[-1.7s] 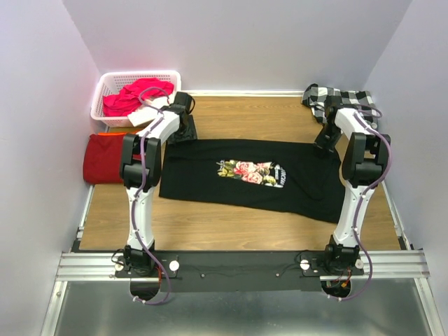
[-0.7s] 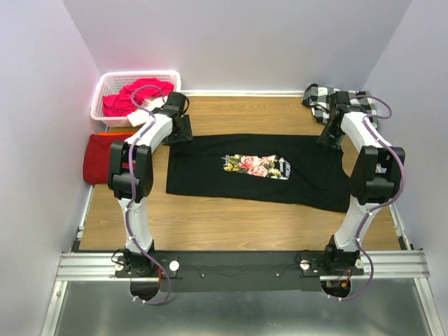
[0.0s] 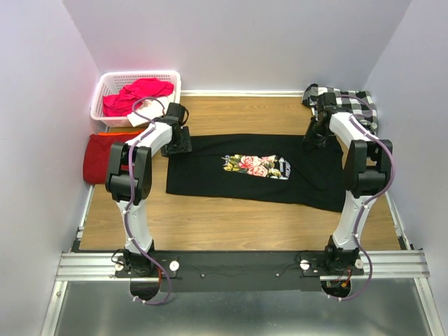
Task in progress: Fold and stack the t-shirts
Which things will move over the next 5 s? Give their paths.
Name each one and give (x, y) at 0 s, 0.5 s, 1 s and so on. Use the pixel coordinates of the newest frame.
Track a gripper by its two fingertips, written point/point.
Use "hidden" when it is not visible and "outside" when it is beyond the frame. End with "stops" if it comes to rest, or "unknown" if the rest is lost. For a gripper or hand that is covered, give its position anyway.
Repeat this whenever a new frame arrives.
robot's right gripper: (303, 146)/(309, 149) (300, 149)/(303, 150) (301, 150)/(301, 150) (290, 175)/(290, 175) (280, 186)/(288, 189) (300, 163)/(308, 167) (327, 143)/(334, 147) (332, 141)/(338, 144) (330, 139)/(335, 142) (327, 141)/(330, 143) (330, 143)/(330, 143)

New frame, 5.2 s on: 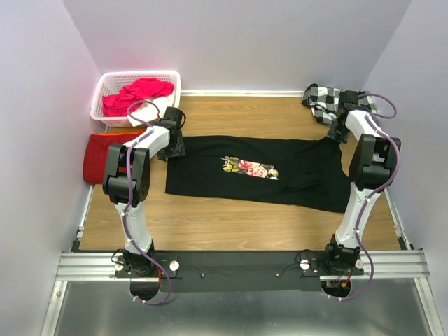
robot's left gripper: (165, 160)/(179, 157) (164, 161)/(177, 158) (164, 161)/(177, 158) (164, 161)/(177, 158) (164, 161)/(177, 158) (163, 162)/(176, 159) (162, 165)/(169, 163) (163, 156)/(177, 153) (175, 143)/(188, 140) (184, 143)/(197, 141) (185, 143)/(197, 140)
robot's right gripper: (333, 144)/(333, 144) (334, 142)/(338, 144) (329, 133)/(335, 136) (326, 137)/(332, 140) (332, 142)/(332, 142) (336, 141)/(336, 141) (336, 143)/(337, 143) (336, 142)/(339, 143) (338, 136)/(346, 141) (322, 177)/(329, 183) (319, 180)/(326, 187)

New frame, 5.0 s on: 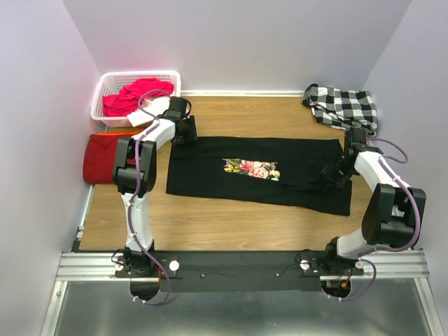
robot's left gripper: (185, 143)/(197, 140) (187, 143)/(199, 141) (229, 142)/(250, 145) (267, 165)/(285, 170) (271, 182)/(286, 185) (277, 179)/(292, 181) (280, 182)/(287, 183) (276, 182)/(276, 182) stops
robot's right gripper: (319, 180)/(326, 187) (317, 189)/(324, 195) (318, 193)/(325, 199) (325, 183)/(333, 188) (325, 182)/(333, 187) (325, 182)/(332, 187) (325, 182)/(332, 187) (325, 184)/(332, 189) (322, 189)/(329, 194) (318, 195)/(323, 199) (315, 201)/(320, 205)

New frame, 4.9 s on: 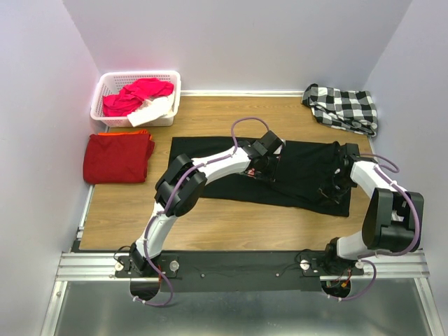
robot's left gripper: (274, 184)/(274, 184) (274, 184)/(274, 184) (273, 186)/(273, 186) (260, 186)/(270, 189) (251, 170)/(265, 173) (212, 141)/(225, 141) (197, 148)/(210, 147) (192, 154)/(204, 154) (182, 170)/(194, 170) (181, 183)/(194, 183) (185, 180)/(198, 180)
robot's right gripper: (315, 200)/(320, 205) (317, 202)/(317, 202) (321, 203)/(321, 203) (319, 203)/(327, 210) (321, 178)/(328, 185) (306, 171)/(313, 177) (300, 173)/(308, 178) (301, 174)/(308, 179) (307, 172)/(315, 176) (303, 158)/(310, 162) (300, 149)/(308, 152)

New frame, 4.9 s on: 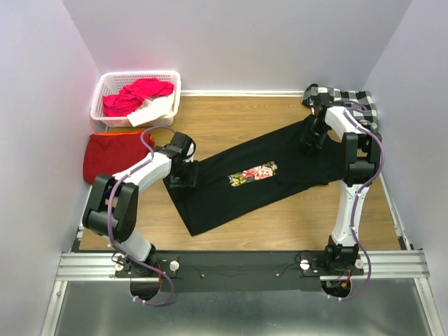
black t-shirt with floral print: (255, 173) (255, 173) (255, 173) (255, 173) (247, 173) (235, 169) (223, 161) (223, 160) (223, 160) (235, 172) (245, 183)
robot's left gripper: (184, 190)/(197, 190) (220, 116)/(232, 119) (277, 127)/(287, 131) (285, 146)/(296, 151) (276, 151)/(287, 154) (247, 143)/(256, 143) (238, 132)/(246, 130) (239, 126)/(247, 126) (213, 99)/(223, 99) (208, 106)/(218, 106) (211, 114)/(220, 114)
robot's right gripper: (300, 151)/(308, 154) (315, 123)/(323, 128) (324, 131)/(334, 137) (322, 141)/(332, 147) (321, 143)/(331, 150) (317, 146)/(327, 152) (291, 169)/(301, 172) (234, 185)/(244, 184) (210, 198)/(219, 194) (227, 211)/(236, 207) (262, 231)/(272, 227)

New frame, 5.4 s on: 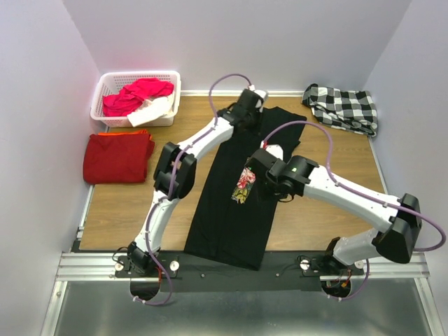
black t-shirt with floral print: (245, 183) (244, 182) (237, 176) (228, 167) stops
robot's left gripper: (252, 129)/(261, 131) (260, 142)/(269, 143) (240, 131)/(248, 129) (232, 120)/(239, 118) (217, 92)/(226, 90) (183, 155)/(202, 152) (188, 203)/(203, 199) (193, 229)/(204, 226) (192, 238)/(203, 233) (192, 235)/(201, 231) (189, 241)/(198, 236)
robot's right gripper: (259, 197)/(272, 195) (267, 187)/(280, 189) (270, 192)/(284, 193) (262, 202)/(275, 200) (242, 198)/(254, 194) (253, 204)/(275, 202) (260, 216)/(279, 214) (260, 225)/(278, 223) (261, 229)/(279, 226) (257, 227)/(273, 225) (255, 229)/(271, 226)

